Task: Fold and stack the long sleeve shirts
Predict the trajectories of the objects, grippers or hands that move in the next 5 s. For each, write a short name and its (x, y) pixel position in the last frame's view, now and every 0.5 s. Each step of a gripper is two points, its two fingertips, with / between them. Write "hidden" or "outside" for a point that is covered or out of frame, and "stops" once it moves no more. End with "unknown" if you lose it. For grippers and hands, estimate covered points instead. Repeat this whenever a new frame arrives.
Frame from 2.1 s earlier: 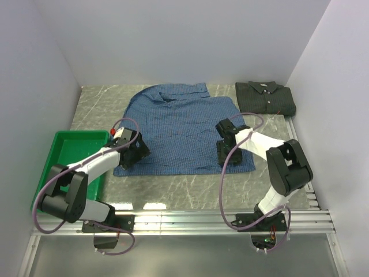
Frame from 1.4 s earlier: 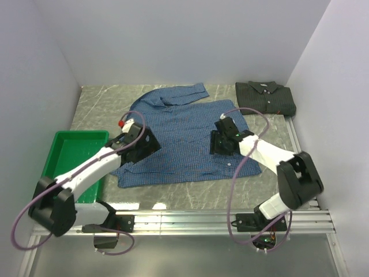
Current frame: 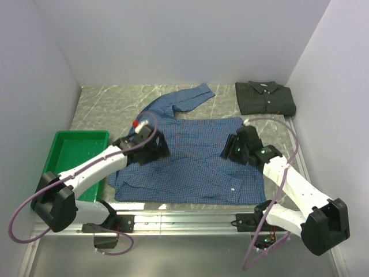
robot's left gripper: (150, 161)/(168, 154) (127, 132)/(143, 124) (128, 127)/(142, 123) (134, 122)/(140, 121) (138, 122)/(138, 122) (138, 122)/(138, 122) (137, 122)/(137, 122) (136, 121)/(136, 121) (133, 118)/(133, 118) (130, 114)/(130, 114) (127, 121)/(127, 121)
robot's right gripper: (221, 155)/(232, 159) (232, 127)/(242, 131) (237, 121)/(247, 124) (236, 124)/(245, 127) (237, 118)/(245, 121) (236, 118)/(244, 120) (240, 120)/(241, 120) (240, 119)/(240, 119) (243, 115)/(243, 115) (244, 116)/(244, 116) (247, 123)/(247, 123)

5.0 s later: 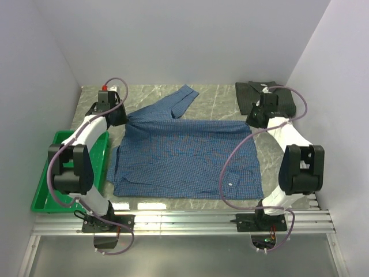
blue checked long sleeve shirt: (185, 154) (184, 157) (183, 159) (182, 160) (182, 160) (182, 160) (182, 160) (182, 160) (182, 160) (182, 161) (185, 168)
robot's left gripper: (127, 121)/(127, 121) (132, 132)/(132, 132) (130, 135)/(130, 135) (129, 145)/(129, 145) (120, 148)/(135, 145) (121, 148)/(135, 143) (133, 125)/(146, 121) (143, 120)/(155, 116) (150, 116)/(160, 114) (157, 116)/(157, 116) (168, 124)/(168, 124)
robot's right gripper: (247, 123)/(247, 123) (251, 135)/(251, 135) (253, 138)/(253, 138) (252, 150)/(252, 150) (248, 147)/(257, 152) (232, 139)/(239, 143) (223, 142)/(232, 145) (218, 148)/(230, 150) stops

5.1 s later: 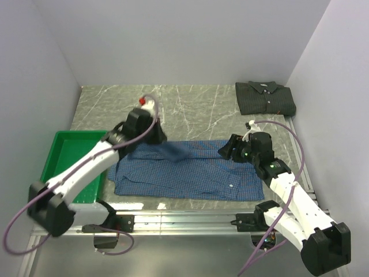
robot's left gripper: (167, 137)/(167, 137) (162, 181)/(162, 181) (154, 196)/(163, 196) (147, 152)/(162, 149) (133, 148)/(143, 140) (134, 141)/(143, 132) (136, 137)/(147, 128) (138, 154)/(148, 145) (137, 155)/(151, 150) (144, 162)/(156, 158) (146, 164)/(157, 160)
robot's right gripper: (218, 151)/(229, 152) (217, 152)/(228, 153) (222, 149)/(233, 152) (228, 141)/(236, 146) (231, 142)/(236, 149) (235, 132)/(240, 140) (220, 135)/(226, 141) (218, 152)/(224, 158) (212, 146)/(220, 148) (213, 151)/(221, 151) (211, 152)/(219, 152)

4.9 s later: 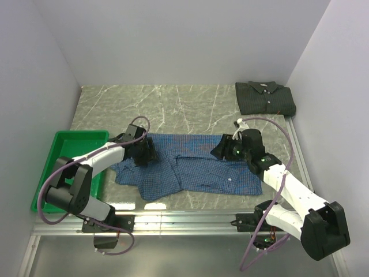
robot's left gripper: (147, 164)/(159, 160) (152, 162)/(152, 162) (161, 160)/(161, 160) (163, 159)/(163, 159) (163, 156)/(163, 156) (146, 143)/(159, 147) (126, 132)/(143, 129) (126, 133)/(141, 129) (132, 142)/(147, 139) (133, 148)/(148, 145) (132, 150)/(147, 147)
robot's right gripper: (211, 152)/(219, 152) (208, 155)/(216, 154) (191, 154)/(200, 148) (167, 156)/(172, 141) (164, 156)/(165, 148) (172, 157)/(172, 157) (185, 160)/(185, 160) (188, 145)/(188, 145) (206, 145)/(206, 145) (214, 140)/(214, 140) (219, 143)/(219, 143)

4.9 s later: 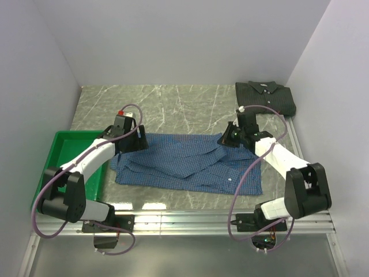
robot's left gripper: (133, 150)/(148, 147) (131, 152)/(147, 149) (130, 149)/(145, 146) (146, 147)/(158, 143) (138, 157)/(148, 149) (144, 145)/(153, 138) (145, 151)/(153, 144) (144, 146)/(151, 140) (144, 128)/(156, 118) (154, 148)/(169, 140) (154, 155)/(169, 149)
robot's right gripper: (219, 142)/(219, 142) (225, 146)/(225, 146) (225, 147)/(233, 150) (217, 145)/(224, 149) (225, 151)/(230, 156) (185, 148)/(190, 150) (154, 165)/(160, 166) (170, 174)/(176, 176) (187, 168)/(194, 168) (208, 168)/(217, 167) (210, 180)/(217, 180)

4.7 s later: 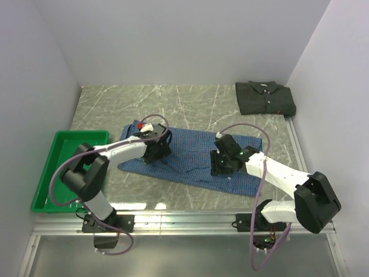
blue checked long sleeve shirt: (190, 158) (193, 156) (189, 155) (187, 154) (180, 150) (174, 147) stops
robot's left gripper: (151, 161)/(166, 154) (155, 141)/(170, 136) (149, 106)/(165, 103) (157, 118)/(174, 112) (160, 134)/(176, 131) (156, 118)/(172, 115) (138, 136)/(156, 130) (138, 162)/(155, 155) (139, 166)/(155, 159) stops
robot's right gripper: (212, 174)/(219, 173) (196, 185)/(203, 184) (159, 168)/(166, 166) (209, 168)/(217, 167) (200, 176)/(207, 177) (184, 175)/(191, 175) (193, 162)/(199, 164) (187, 165)/(193, 168) (188, 168)/(189, 168) (190, 167)/(190, 167) (192, 170)/(192, 170)

